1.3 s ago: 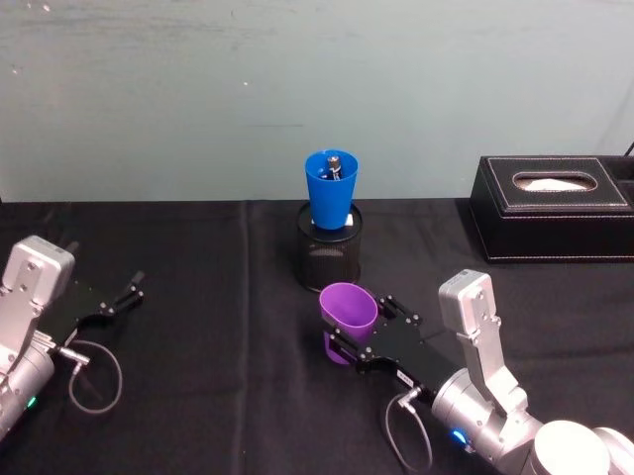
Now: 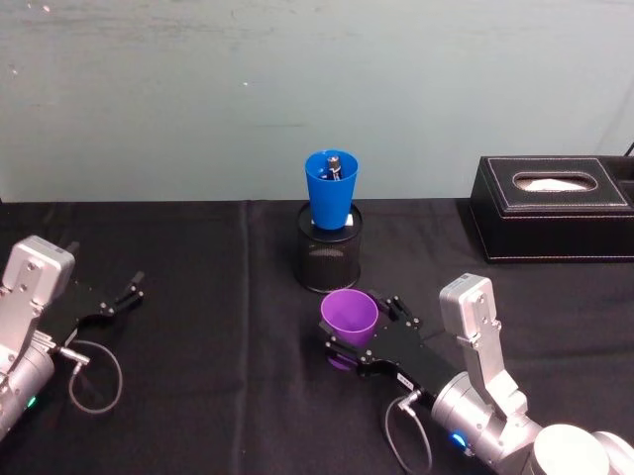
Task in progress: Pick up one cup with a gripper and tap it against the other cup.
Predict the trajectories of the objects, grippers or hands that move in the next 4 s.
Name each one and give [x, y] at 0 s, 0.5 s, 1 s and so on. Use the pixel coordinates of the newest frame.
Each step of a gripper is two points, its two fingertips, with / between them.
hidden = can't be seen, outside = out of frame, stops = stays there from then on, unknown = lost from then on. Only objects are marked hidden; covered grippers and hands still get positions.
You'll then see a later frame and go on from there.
robot's right gripper: [322, 329]/[368, 297] [319, 313]/[369, 277] [332, 275]/[389, 239] [386, 260]/[448, 233] [411, 280]/[472, 258] stops

